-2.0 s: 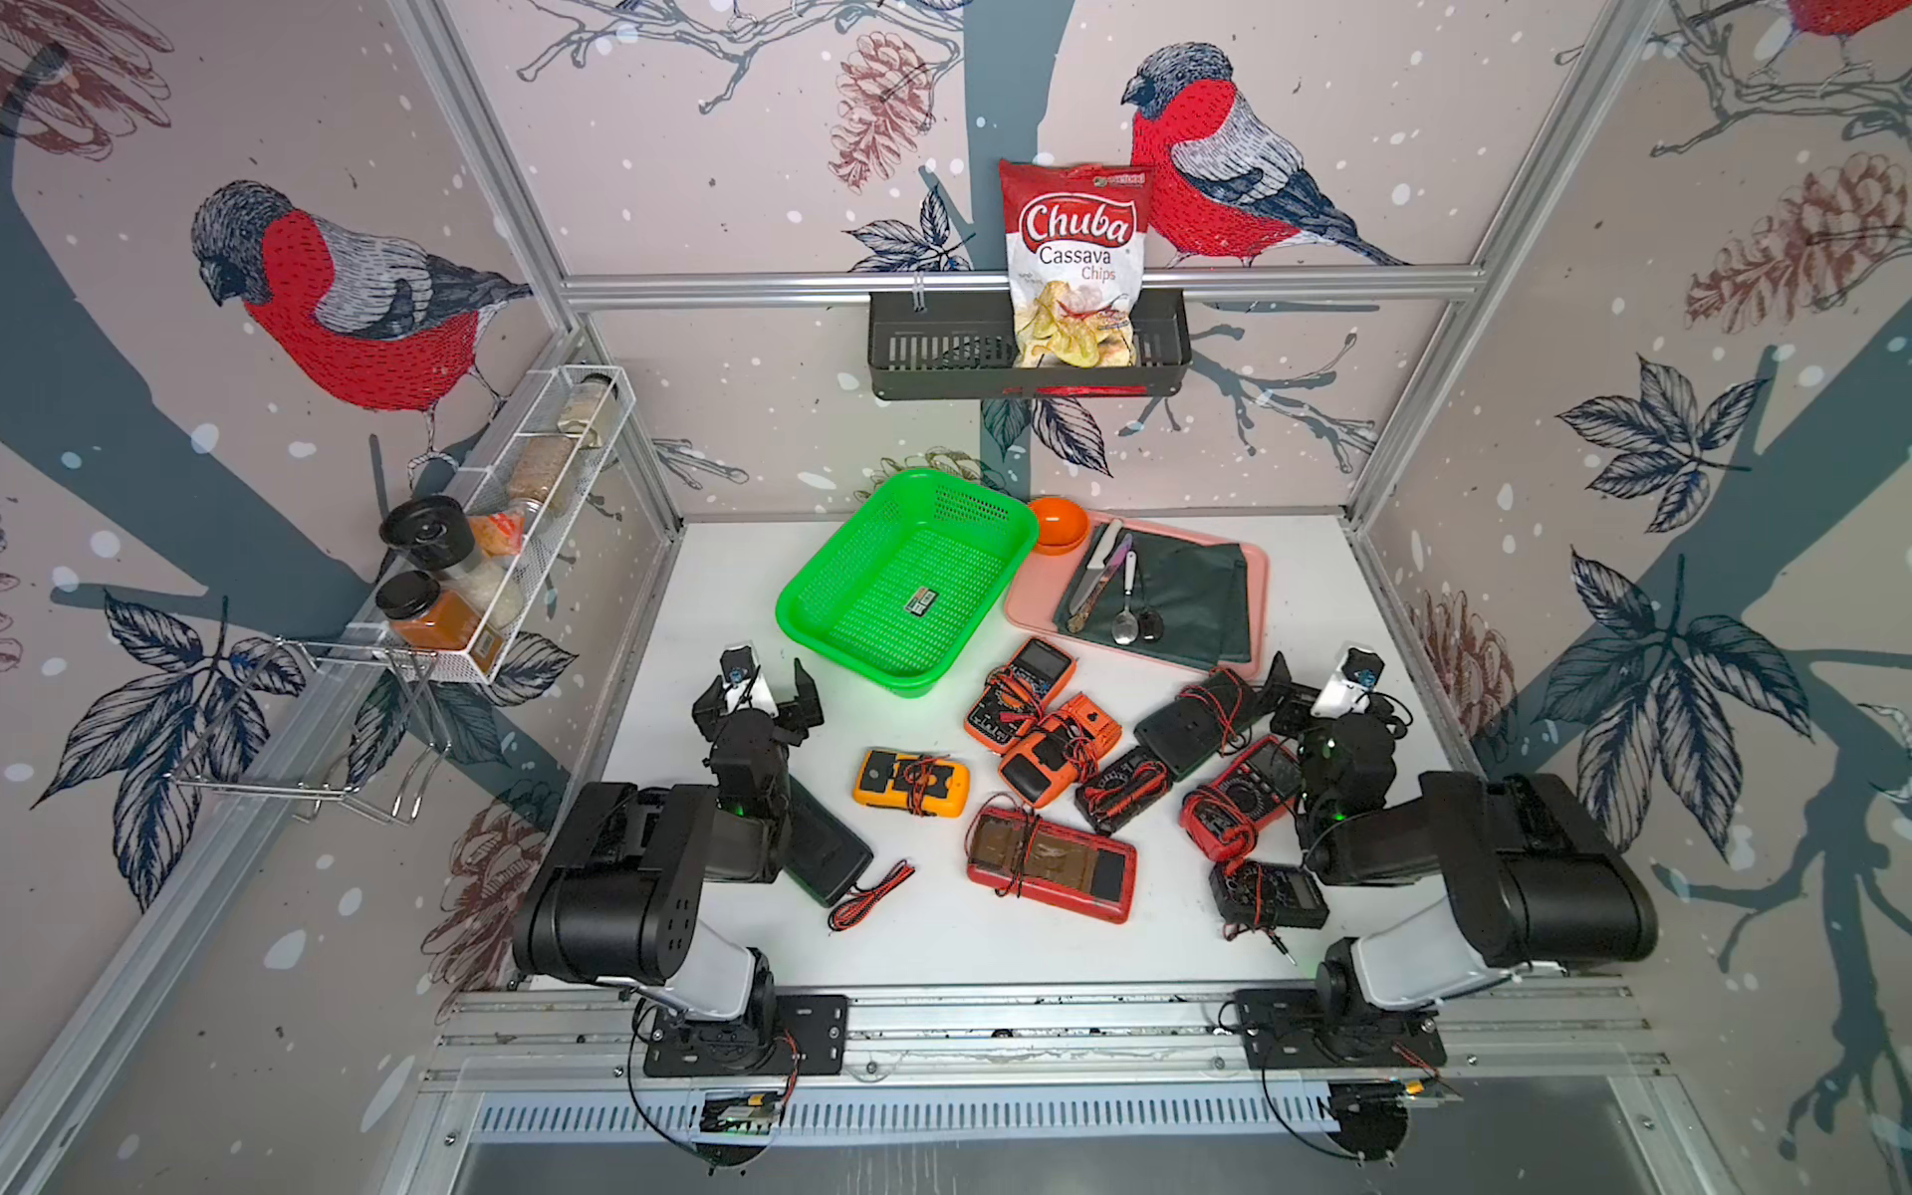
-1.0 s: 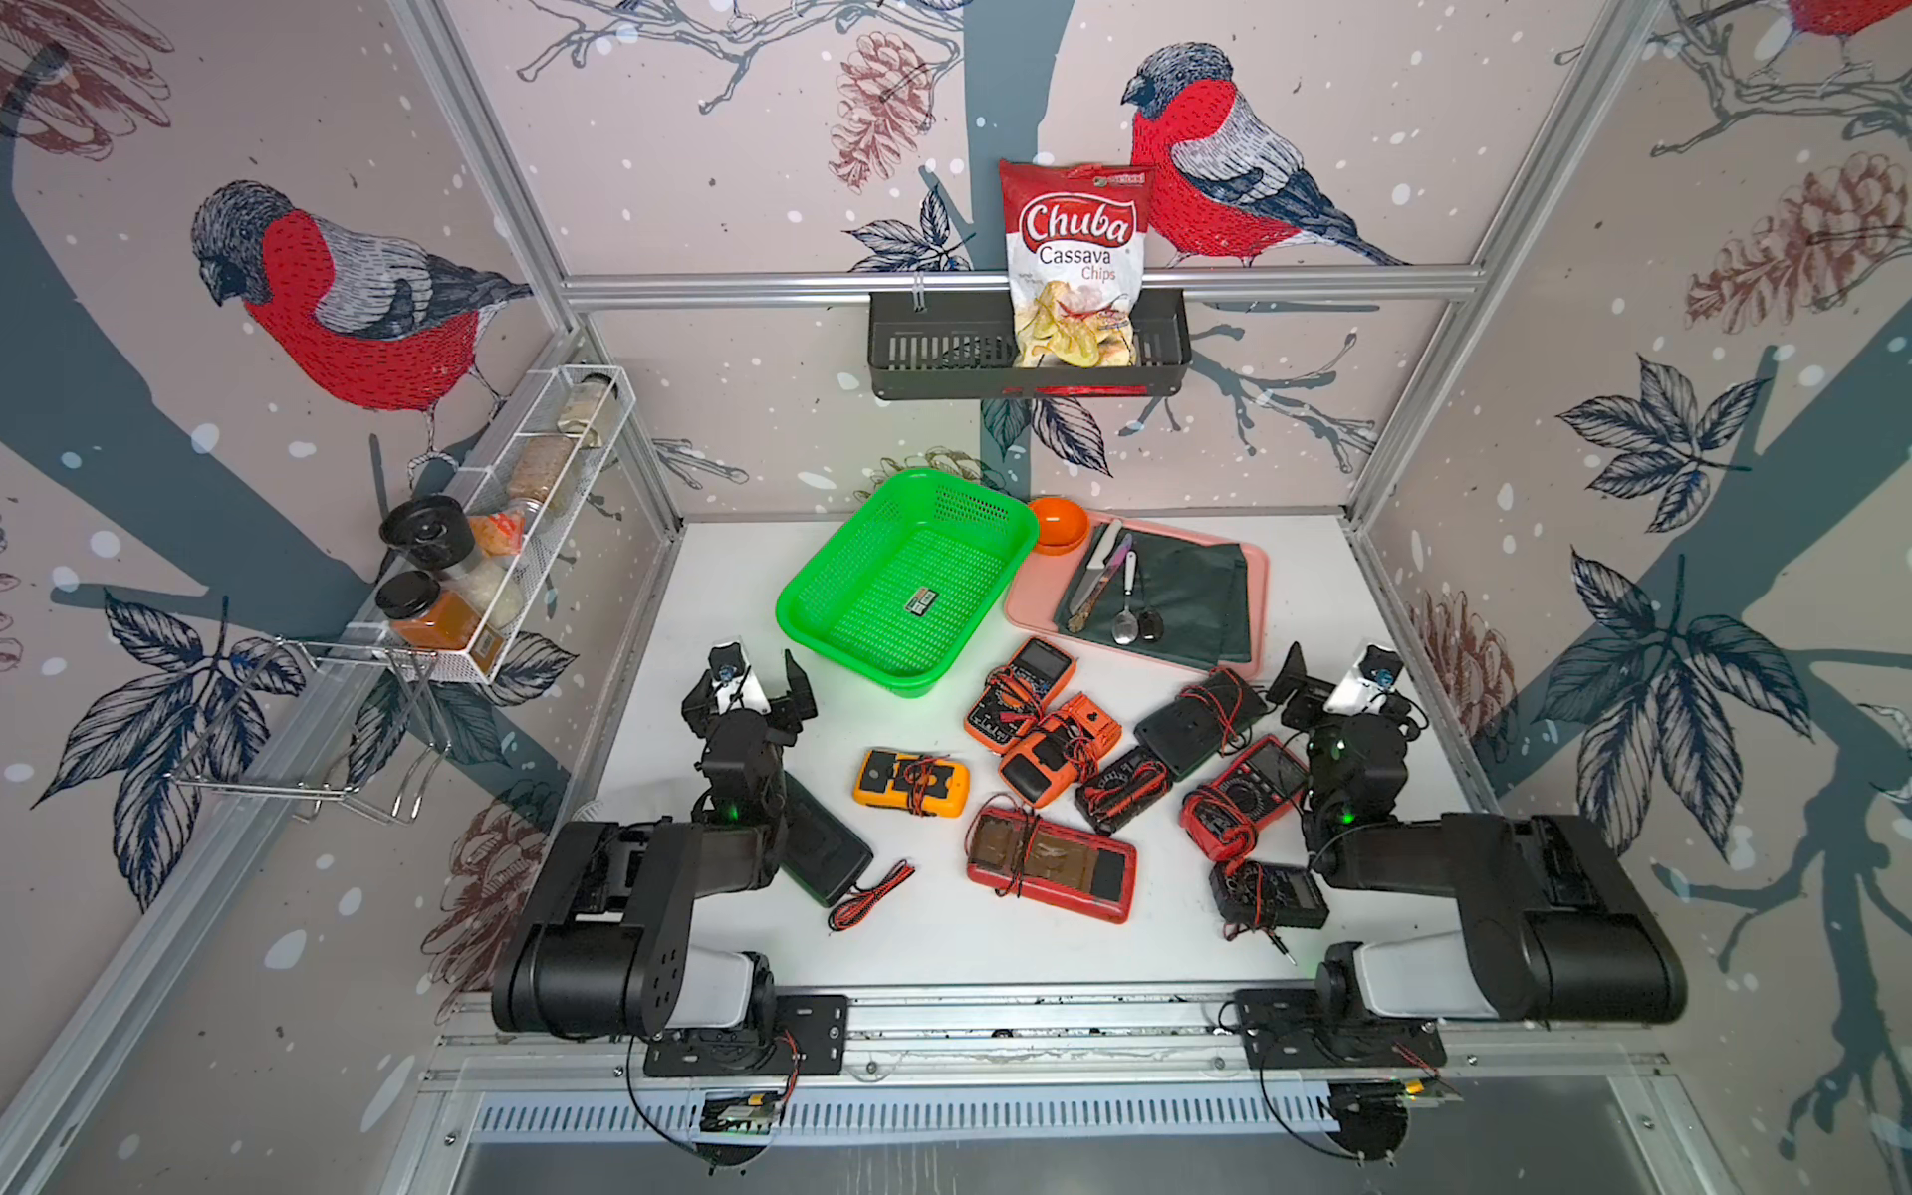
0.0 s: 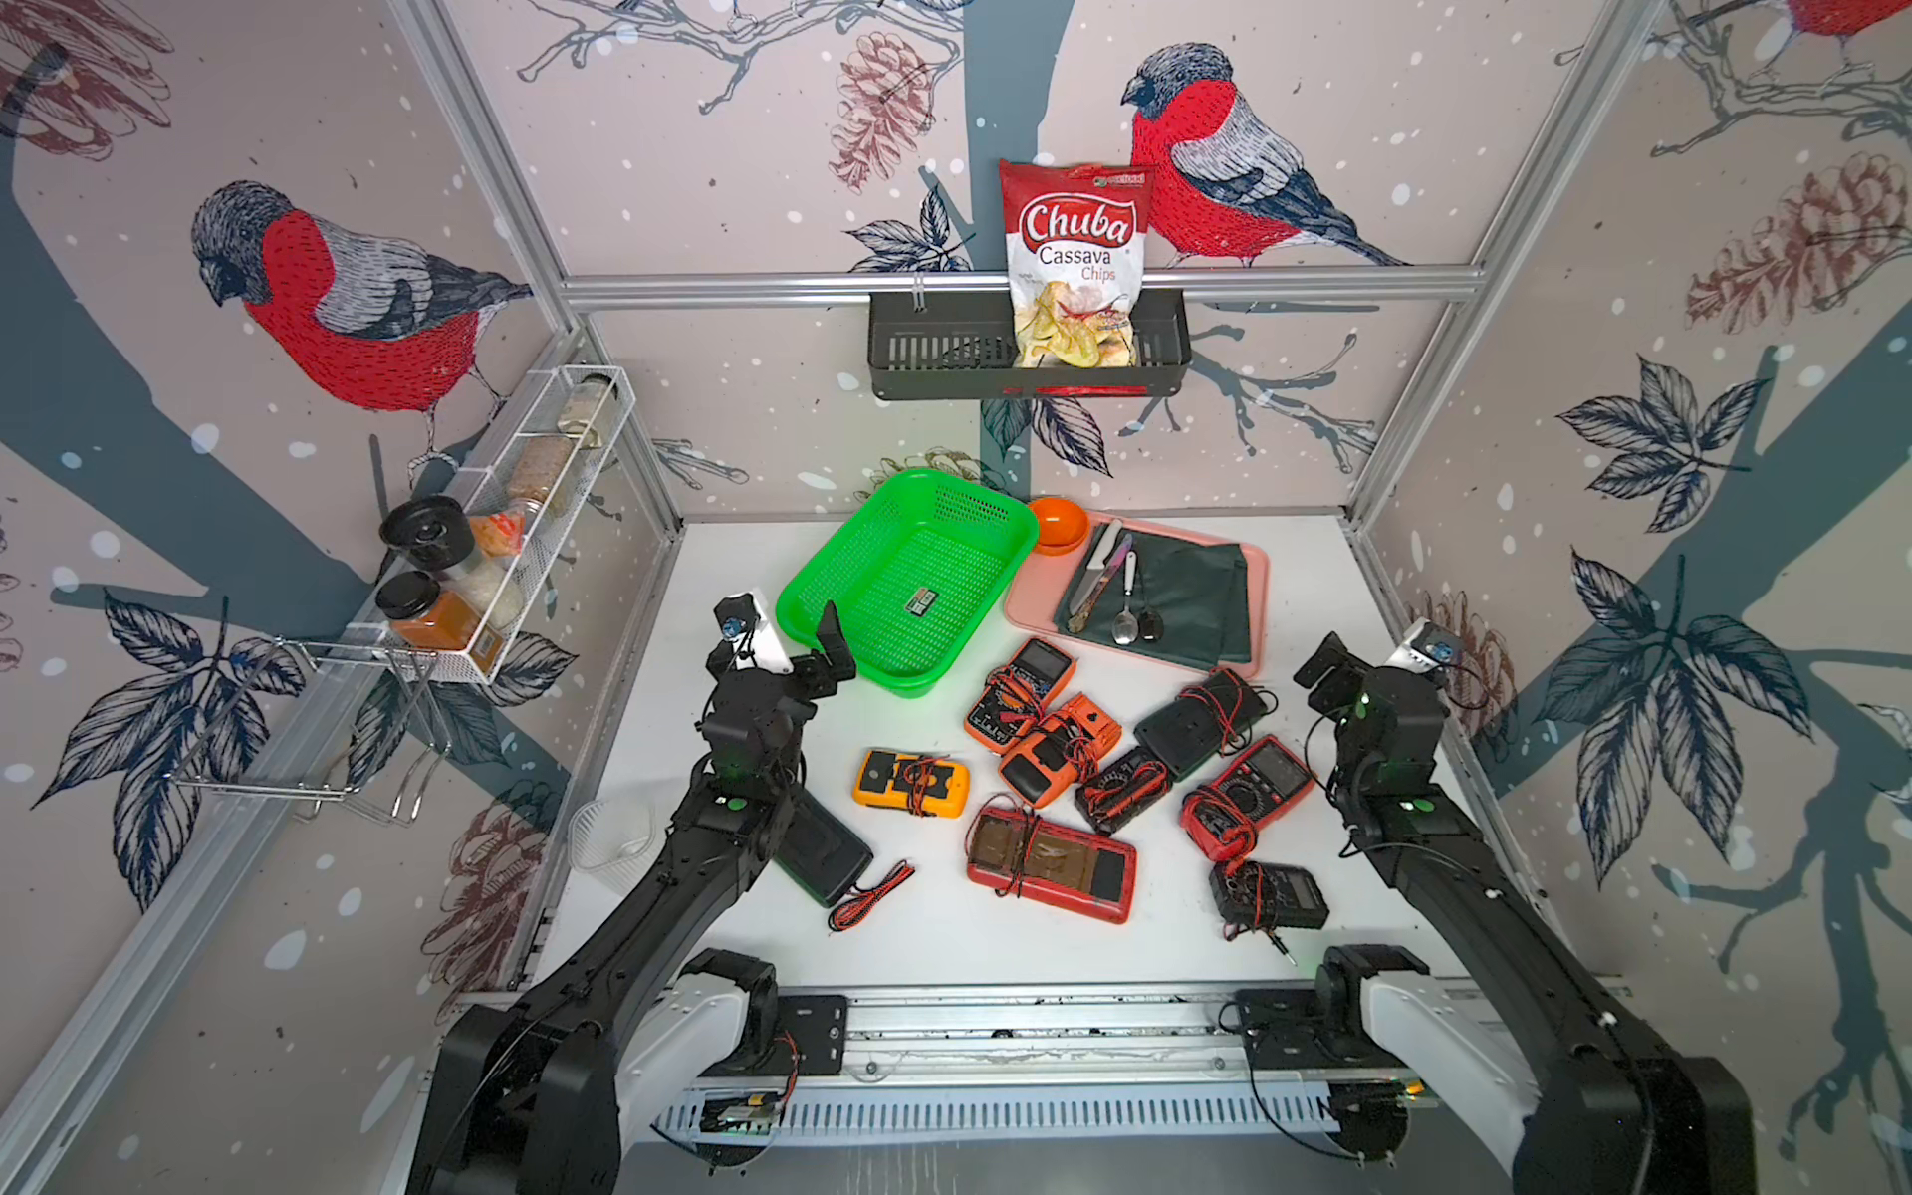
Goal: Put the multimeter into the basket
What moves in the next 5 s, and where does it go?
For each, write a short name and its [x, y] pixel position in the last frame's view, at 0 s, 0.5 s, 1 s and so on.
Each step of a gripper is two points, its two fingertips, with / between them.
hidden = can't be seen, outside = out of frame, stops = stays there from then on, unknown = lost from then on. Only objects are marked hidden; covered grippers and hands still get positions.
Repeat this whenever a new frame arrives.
red multimeter with wrapped leads: [1246, 795] [1246, 795] [1246, 795] [1245, 796] [1242, 801] [1231, 789] [1189, 713] [1147, 638] [999, 550] [915, 551] [895, 584]
robot's left gripper: [755, 621]/[832, 606] [857, 636]/[932, 636] [901, 692]/[973, 701] [908, 688]/[980, 701] [911, 694]/[982, 709] [907, 698]/[979, 713] [901, 693]/[974, 705] [864, 679]/[940, 677] [778, 684]/[852, 655] [758, 705]/[823, 665] [758, 708]/[819, 666]
robot's right gripper: [1331, 637]/[1405, 680] [1288, 668]/[1357, 711] [1254, 714]/[1320, 759] [1261, 746]/[1325, 802] [1222, 757]/[1281, 810] [1214, 764]/[1271, 816] [1215, 729]/[1265, 774] [1128, 619]/[1191, 634] [963, 540]/[1019, 520] [880, 544]/[927, 516] [864, 600]/[908, 567]

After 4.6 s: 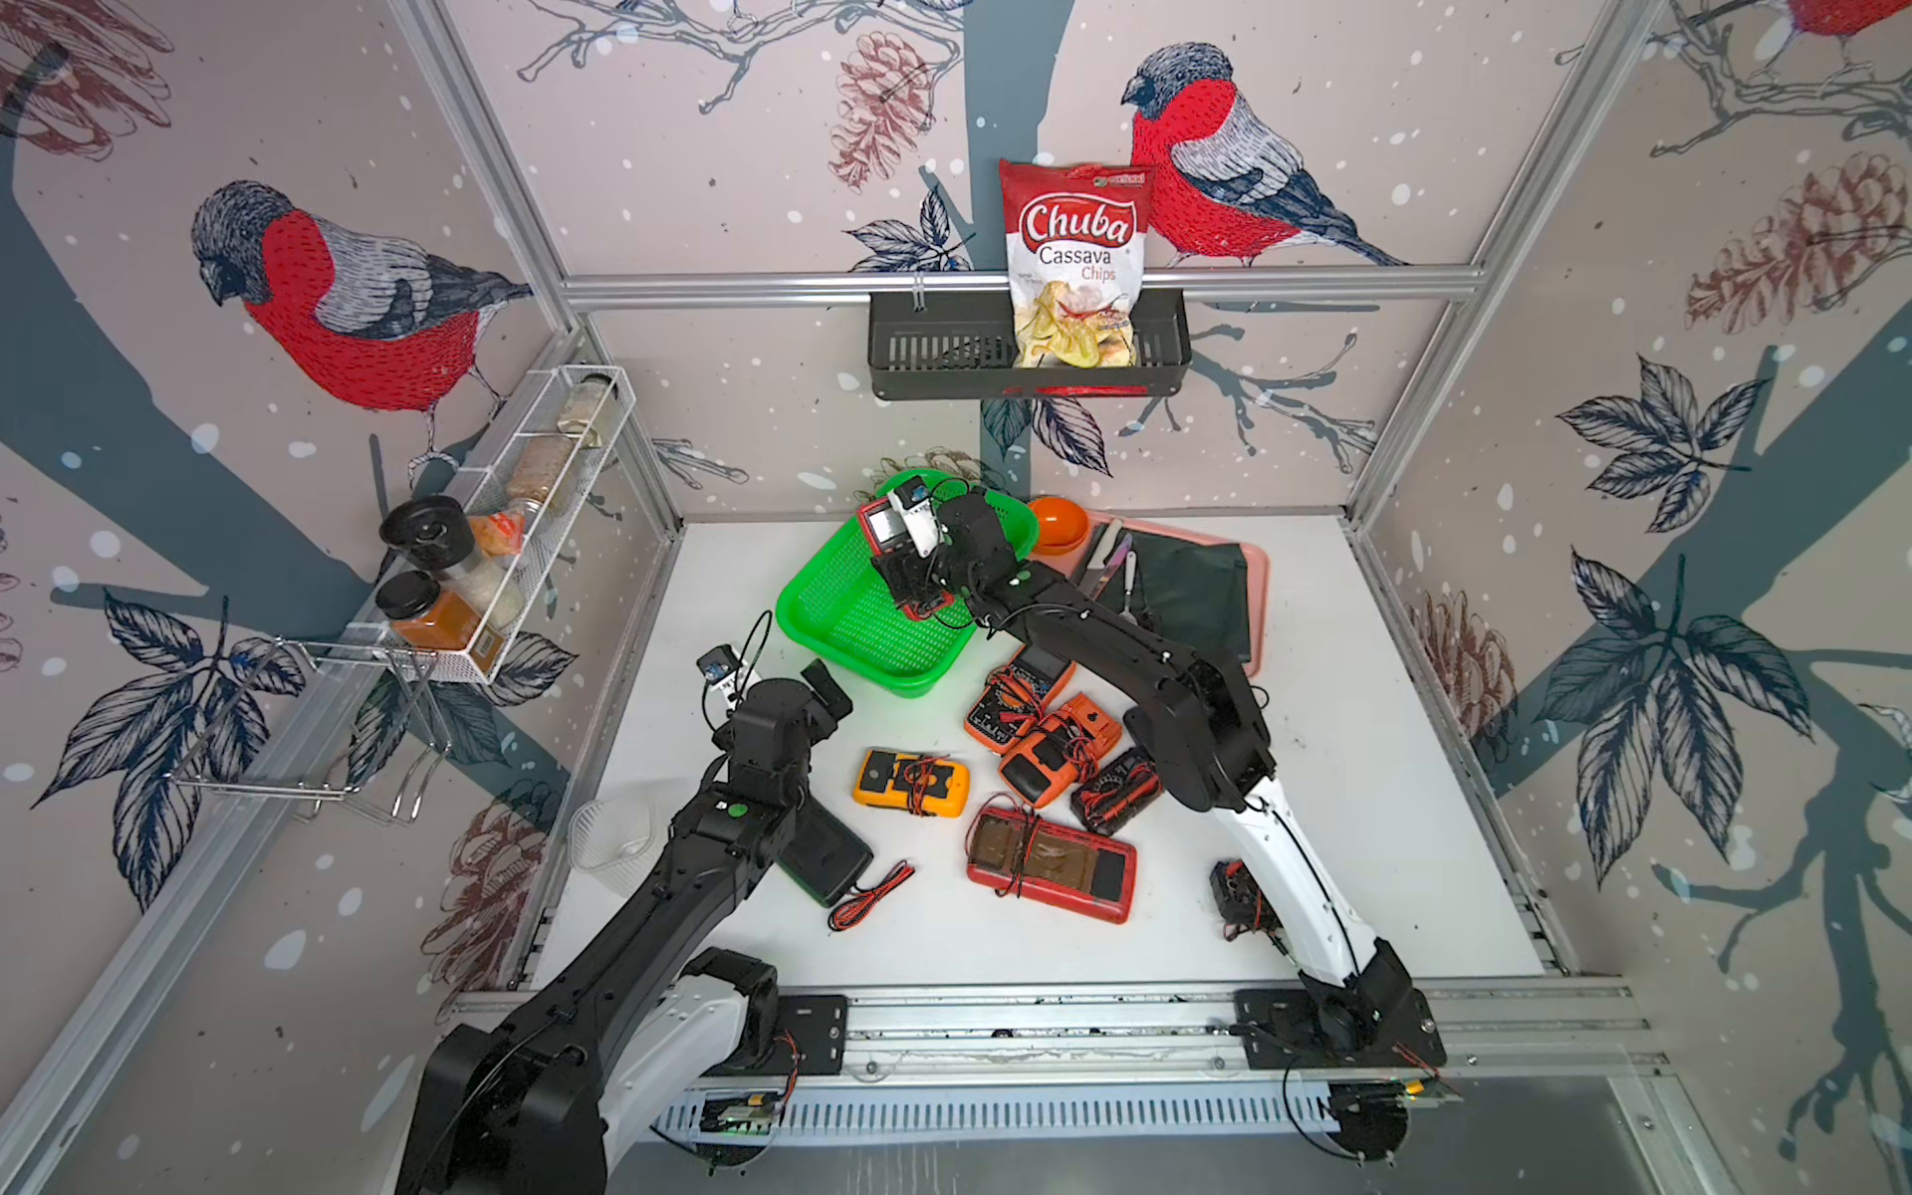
red multimeter with wrapped leads: [902, 556] [893, 592] [885, 624] [875, 636] [875, 636] [878, 636] [866, 632] stops
robot's left gripper: [756, 706]/[819, 664] [760, 709]/[821, 666] [765, 701]/[825, 659] [762, 690]/[821, 646] [768, 671]/[817, 634] [784, 672]/[827, 646] [781, 653]/[801, 640] [752, 649]/[792, 629] [723, 632]/[789, 599] [737, 631]/[802, 599] [755, 629]/[819, 600]
robot's right gripper: [871, 558]/[917, 529] [864, 599]/[907, 567] [855, 639]/[896, 604] [839, 639]/[885, 595] [906, 545]/[968, 522] [1125, 620]/[1196, 643] [1218, 706]/[1284, 753] [1239, 737]/[1300, 793] [1225, 721]/[1281, 775] [1194, 688]/[1247, 737] [1188, 678]/[1240, 727]

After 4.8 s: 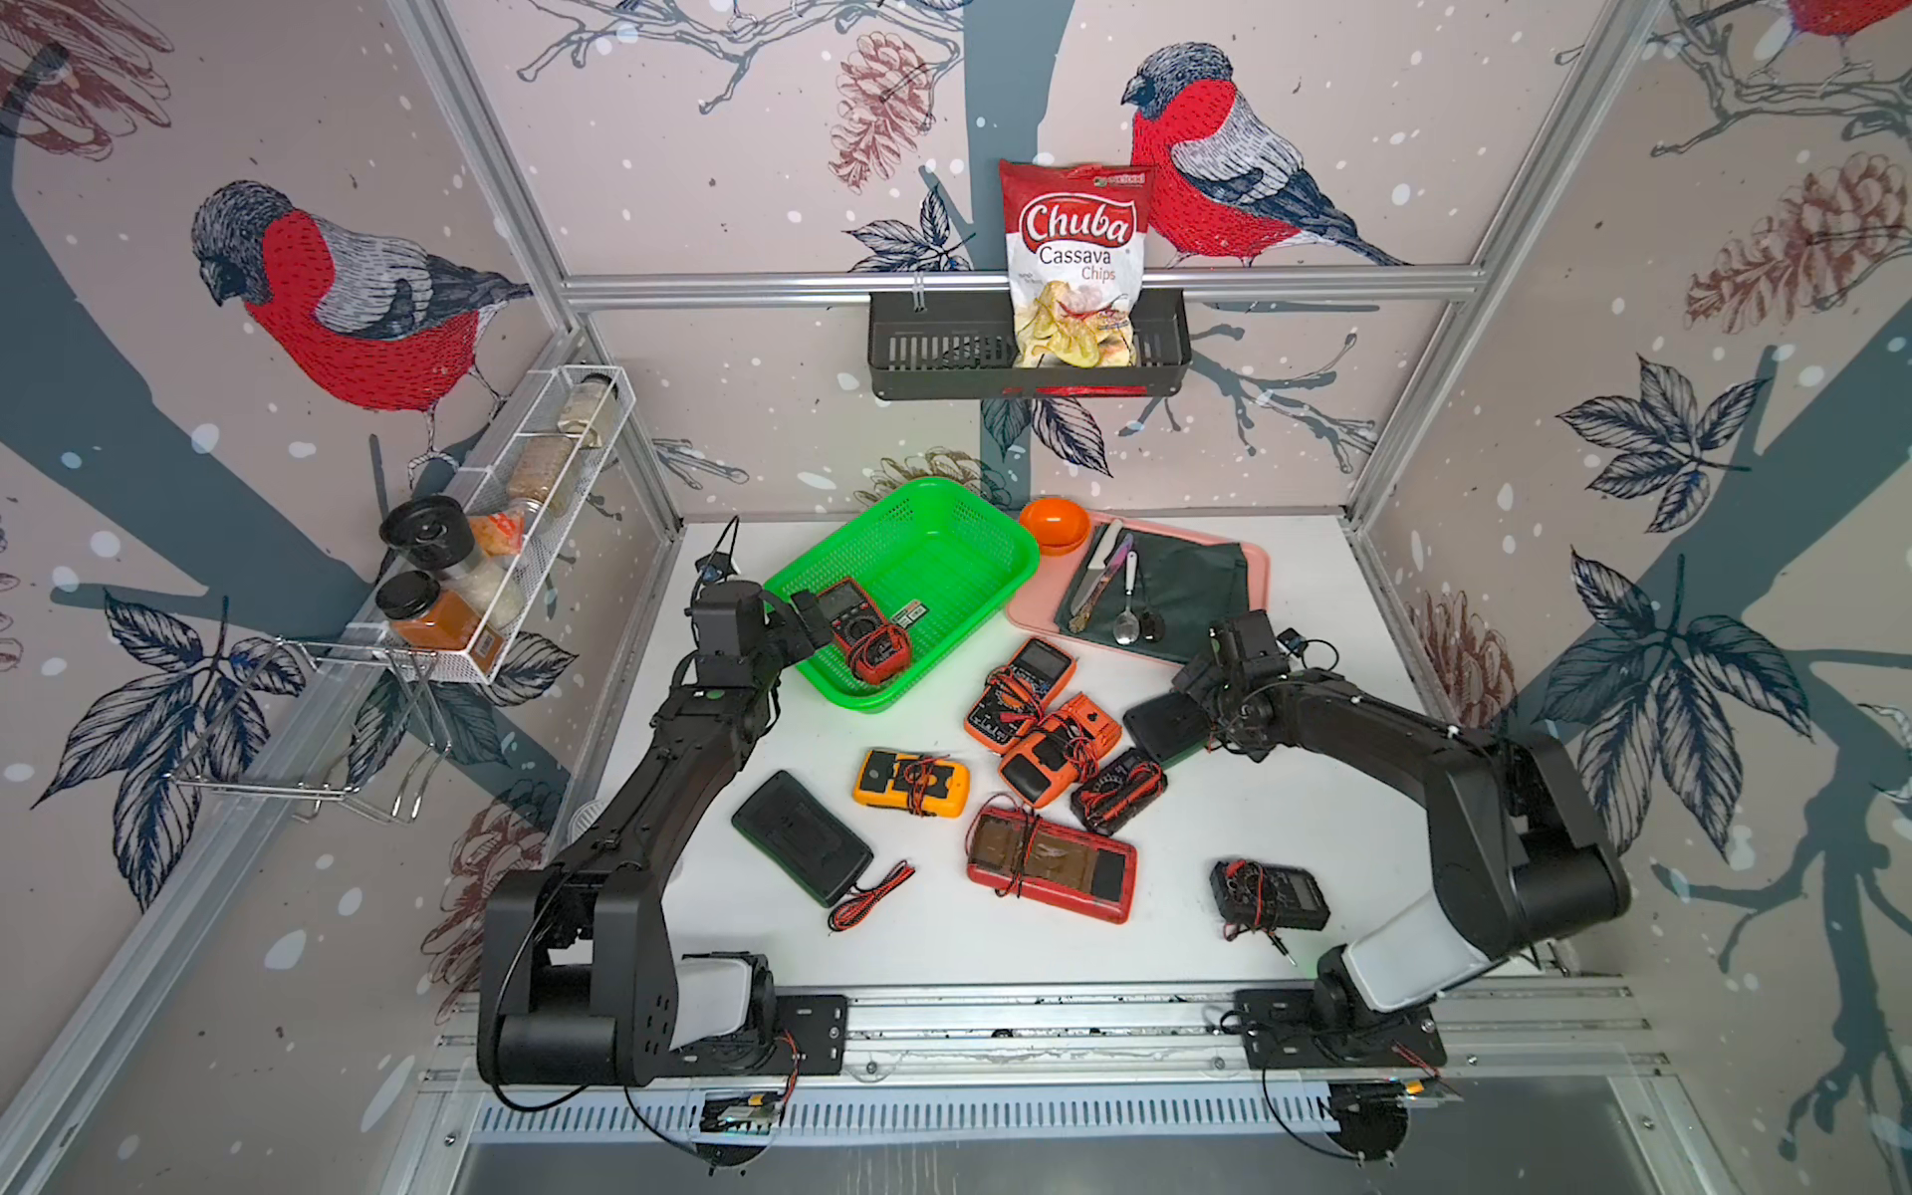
dark green-edged multimeter with wrapped leads: [1186, 711] [1184, 702] [1181, 704] [1175, 700] [1145, 657] [1076, 626] [1026, 622] [1004, 624] [1001, 618] [946, 577] [905, 546]
robot's left gripper: [749, 629]/[814, 599] [759, 628]/[824, 601] [753, 633]/[818, 604] [764, 630]/[830, 603] [887, 632]/[951, 628] [935, 638]/[987, 641] [964, 622]/[1001, 635] [979, 612]/[999, 620] [978, 607]/[990, 609] [916, 582]/[931, 577] [888, 544]/[903, 535]
robot's right gripper: [1191, 678]/[1244, 727] [1190, 668]/[1241, 716] [1184, 669]/[1210, 689] [1186, 663]/[1208, 675] [1152, 607]/[1174, 617] [1074, 570]/[1089, 570] [1019, 578]/[1025, 573] [999, 583]/[1003, 578] [1003, 579]/[1015, 568] [1090, 530]/[1130, 534] [1150, 559]/[1219, 579]

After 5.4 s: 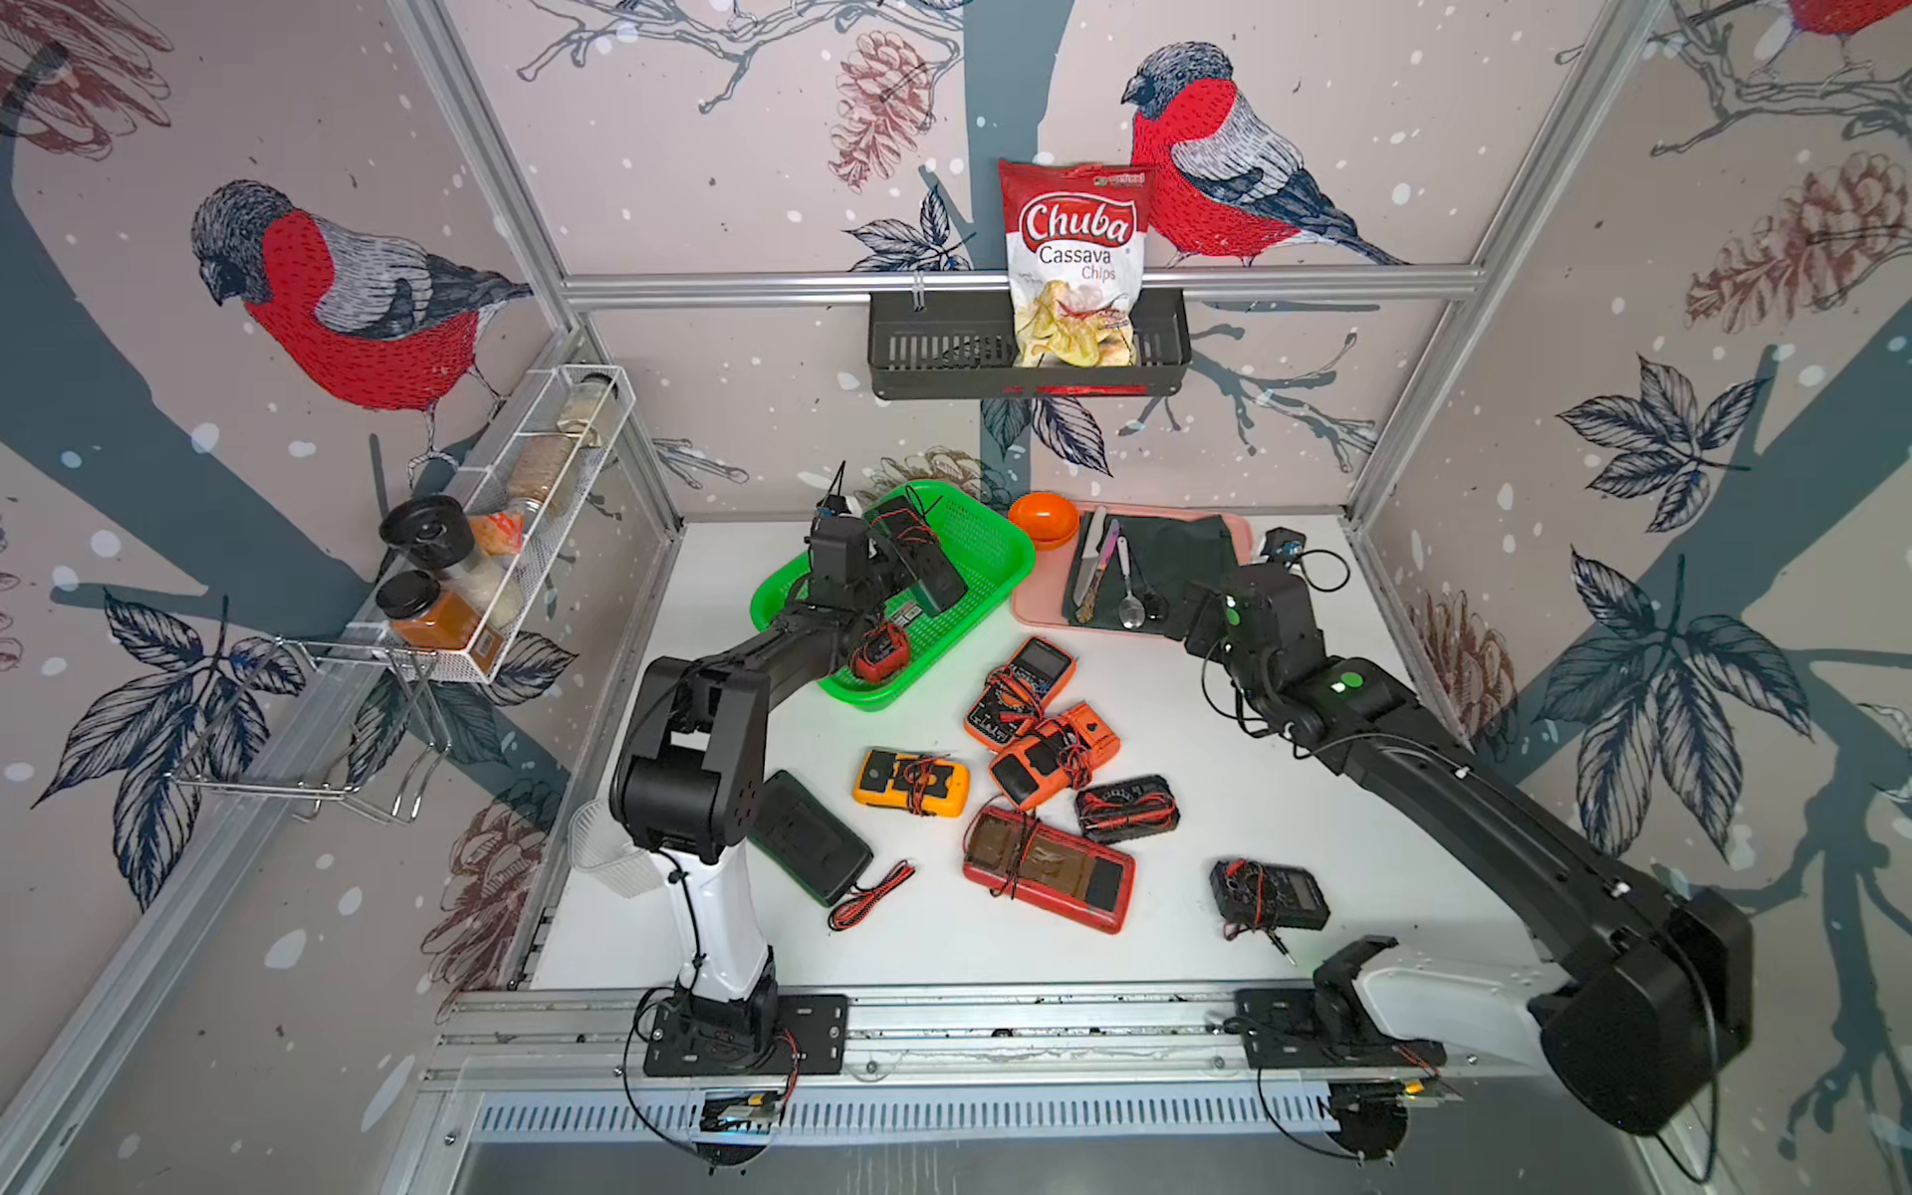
small black multimeter: [1270, 896] [1270, 896] [1270, 896] [1270, 896] [1261, 895] [1223, 896] [1186, 905] [1186, 905] [1187, 905] [1188, 848] [1164, 706]
robot's left gripper: [899, 553]/[914, 544] [902, 578]/[917, 569] [871, 594]/[906, 573] [835, 591]/[891, 558] [863, 587]/[928, 570] [872, 598]/[938, 586] [954, 635]/[1021, 647] [936, 670]/[1005, 678] [912, 677]/[983, 674] [887, 676]/[958, 663] [834, 672]/[904, 649]
robot's right gripper: [1182, 592]/[1258, 616] [1262, 675]/[1337, 720] [1285, 752]/[1349, 814] [1267, 792]/[1323, 859] [1250, 819]/[1308, 889] [1221, 832]/[1273, 901] [1222, 757]/[1280, 815] [1171, 849]/[1240, 904] [1163, 873]/[1230, 928] [1179, 858]/[1226, 893] [1148, 679]/[1207, 690]

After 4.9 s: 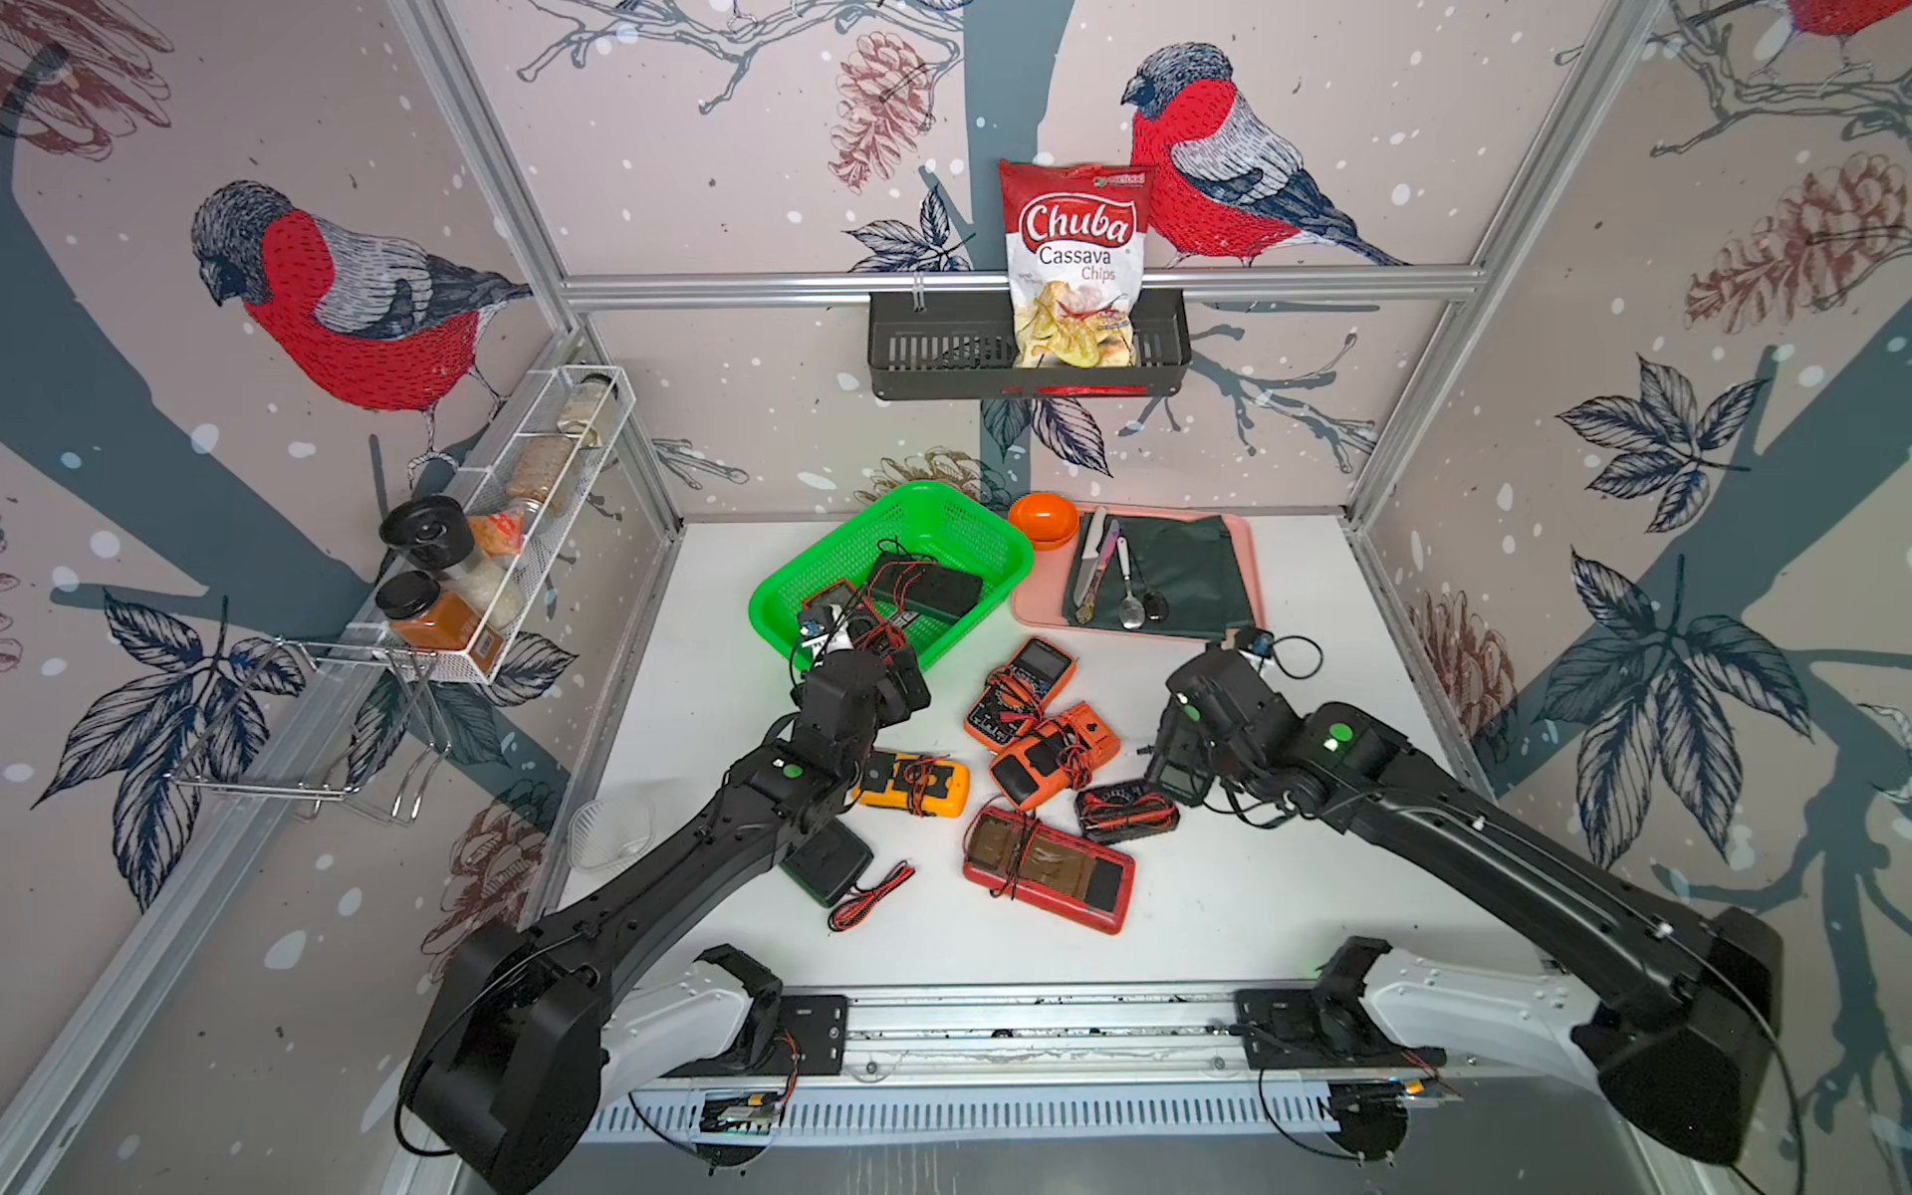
small black multimeter: [1186, 750] [1084, 612] [992, 565] [964, 559] [958, 565] [953, 571] [968, 565] stops
robot's left gripper: [840, 673]/[910, 650] [810, 677]/[877, 647] [794, 686]/[857, 650] [800, 689]/[862, 654] [802, 689]/[864, 655] [802, 684]/[864, 650] [799, 676]/[861, 641] [794, 682]/[859, 648] [814, 762]/[876, 726] [860, 783]/[915, 732] [881, 790]/[930, 730]
robot's right gripper: [1165, 717]/[1224, 736] [1033, 557]/[1086, 541] [961, 534]/[1004, 507] [950, 526]/[989, 500] [941, 536]/[977, 508] [930, 565]/[963, 534] [928, 561]/[977, 521] [919, 516]/[982, 481] [984, 568]/[1054, 549] [1089, 597]/[1156, 602] [1124, 620]/[1181, 634]

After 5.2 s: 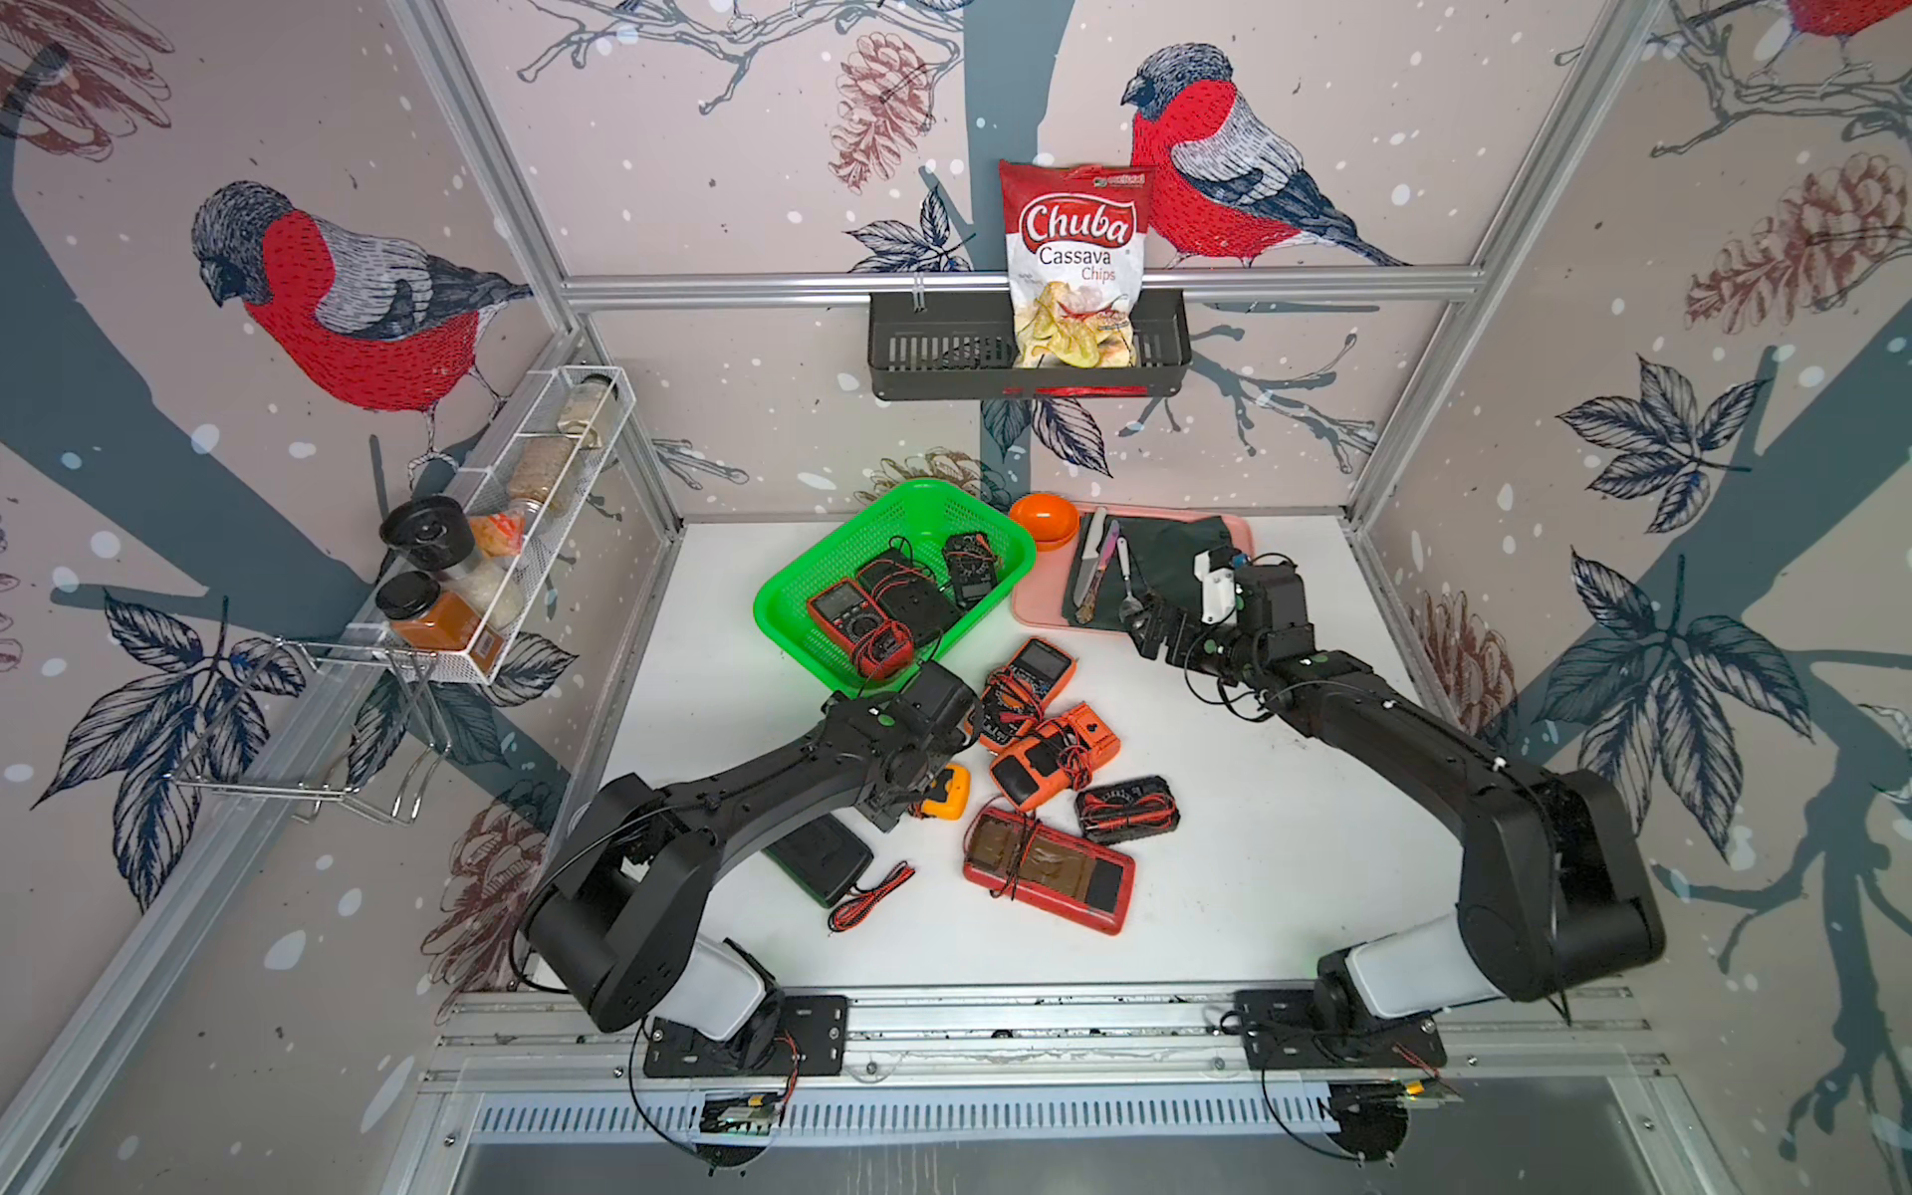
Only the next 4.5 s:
yellow multimeter: [911, 783] [908, 793] [909, 798] [923, 771] [926, 718] [876, 648] [840, 606] [839, 616] [832, 621] [823, 621]
robot's left gripper: [887, 799]/[936, 740] [887, 818]/[934, 764] [888, 818]/[920, 782] [906, 788]/[950, 750] [904, 711]/[955, 683] [828, 625]/[874, 594] [808, 618]/[850, 588] [812, 632]/[852, 600] [803, 641]/[855, 597] [793, 642]/[845, 597]

